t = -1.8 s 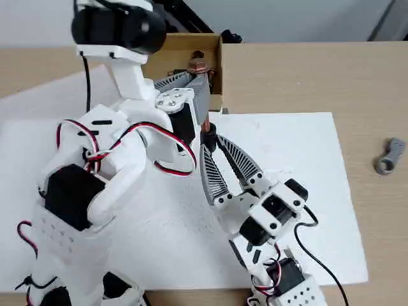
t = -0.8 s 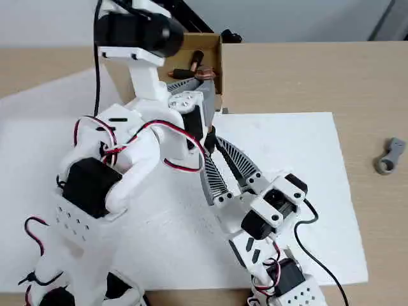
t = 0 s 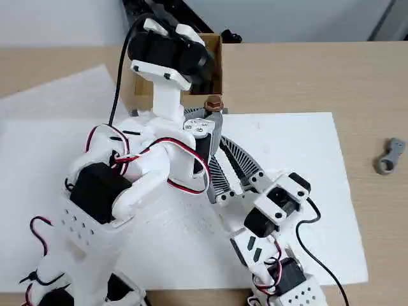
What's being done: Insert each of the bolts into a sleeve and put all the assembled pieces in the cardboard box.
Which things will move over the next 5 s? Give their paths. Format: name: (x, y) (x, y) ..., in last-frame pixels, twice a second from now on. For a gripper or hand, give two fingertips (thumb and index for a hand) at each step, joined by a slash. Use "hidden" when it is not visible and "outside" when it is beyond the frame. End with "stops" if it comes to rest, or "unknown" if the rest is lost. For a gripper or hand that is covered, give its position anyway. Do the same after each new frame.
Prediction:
copper bolt: (212, 121) hidden hidden hidden (143, 279) stops
left gripper: (207, 111)/(219, 113) (214, 115)/(240, 122) (183, 125)/(205, 138) (153, 134)/(169, 153) (123, 143)/(133, 168) (110, 202)/(115, 226) (116, 232)/(121, 251) (108, 218)/(115, 234) (96, 195)/(105, 208) (88, 180)/(103, 184) (85, 178)/(103, 179)
right gripper: (208, 145)/(221, 136) (205, 147)/(218, 138) (221, 126)/(232, 118) (237, 104)/(246, 99) (253, 82)/(259, 79) (269, 76)/(277, 72) (301, 88)/(312, 84) (272, 111)/(282, 106) (225, 135)/(235, 130) (206, 148)/(211, 146) (208, 151)/(212, 149)

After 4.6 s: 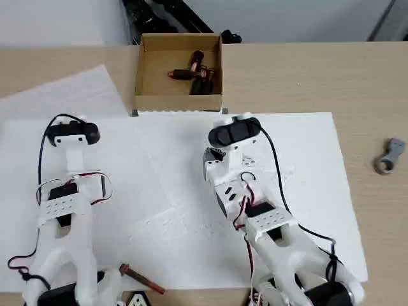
black sleeve: hidden hidden hidden hidden hidden (292, 156) (199, 144) (169, 153) hidden hidden hidden
human hand: outside outside outside outside outside (283, 179)/(265, 160) (186, 173)/(165, 168) (167, 182)/(135, 174) (168, 190)/(142, 179) (168, 177)/(151, 176) (170, 190)/(150, 188)

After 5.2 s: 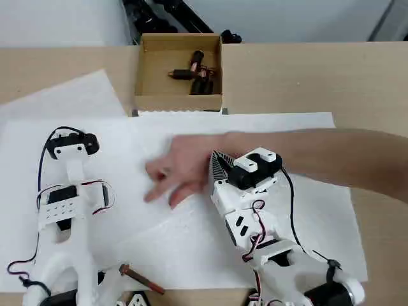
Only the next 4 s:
black sleeve: hidden hidden hidden (192, 154) (195, 158) (196, 159) (196, 159) (197, 161) (198, 163)
loose white paper sheet: (66, 170) (66, 174) (67, 177) stops
human hand: (172, 206)/(147, 200) (178, 175)/(161, 184) (188, 165)/(164, 162) (268, 187)/(249, 165) (377, 228)/(374, 190) outside outside outside outside

